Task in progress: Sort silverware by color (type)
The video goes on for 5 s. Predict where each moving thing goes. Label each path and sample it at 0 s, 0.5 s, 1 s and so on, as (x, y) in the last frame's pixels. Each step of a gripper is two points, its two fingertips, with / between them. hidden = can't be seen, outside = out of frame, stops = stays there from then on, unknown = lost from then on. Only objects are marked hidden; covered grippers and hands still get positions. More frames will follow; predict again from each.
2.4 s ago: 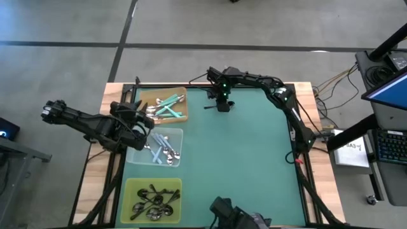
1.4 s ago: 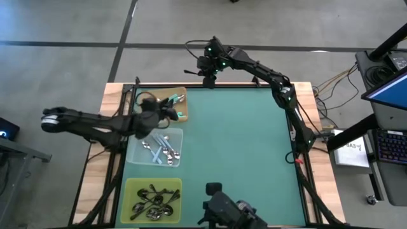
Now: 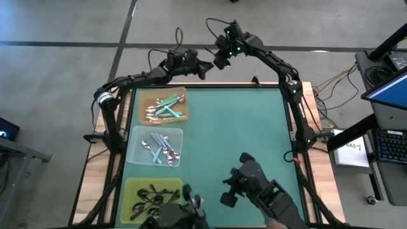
black metal spoon: (216, 56) (209, 47) (202, 39) (201, 40) (200, 41) (204, 46) (197, 97) (164, 154) (150, 187) hidden hidden
robot's left gripper: (212, 64)/(213, 66) (200, 44)/(202, 46) (198, 39)/(200, 40) (197, 35)/(199, 36) (198, 35)/(198, 35) (201, 42)/(201, 42) (207, 86)/(207, 86) (173, 149)/(173, 149) (158, 185)/(158, 185) (155, 192)/(155, 193) (174, 177)/(175, 181)
robot's right gripper: (214, 55)/(214, 55) (210, 47)/(210, 47) (205, 38)/(205, 38) (204, 38)/(204, 38) (202, 39)/(202, 39) (207, 45)/(208, 43) (231, 57)/(232, 54) (237, 82)/(238, 80) (228, 104)/(229, 102) (242, 127)/(243, 125) (241, 140)/(242, 137)

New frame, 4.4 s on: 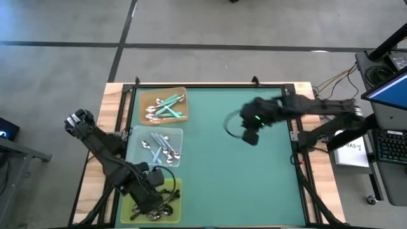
robot's left gripper: (154, 191)/(154, 192) (172, 180)/(173, 184) (178, 171)/(179, 174) (176, 163)/(177, 166) (176, 155)/(177, 157) (177, 148)/(178, 150) (177, 128)/(179, 129) (195, 117)/(195, 117) (198, 89)/(198, 89) (178, 90)/(178, 90) (164, 100)/(164, 100)
robot's right gripper: (241, 124)/(241, 122) (242, 137)/(242, 135) (241, 143)/(242, 141) (250, 132)/(251, 131) (252, 122)/(253, 120) (255, 111)/(256, 110) (260, 105)/(261, 104) stops

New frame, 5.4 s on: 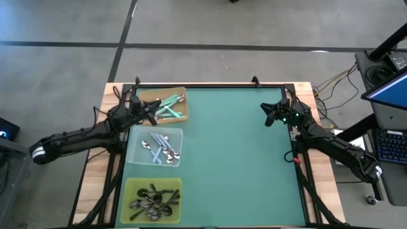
robot's left gripper: (162, 101)/(162, 101) (156, 101)/(156, 101) (148, 100)/(148, 100) stops

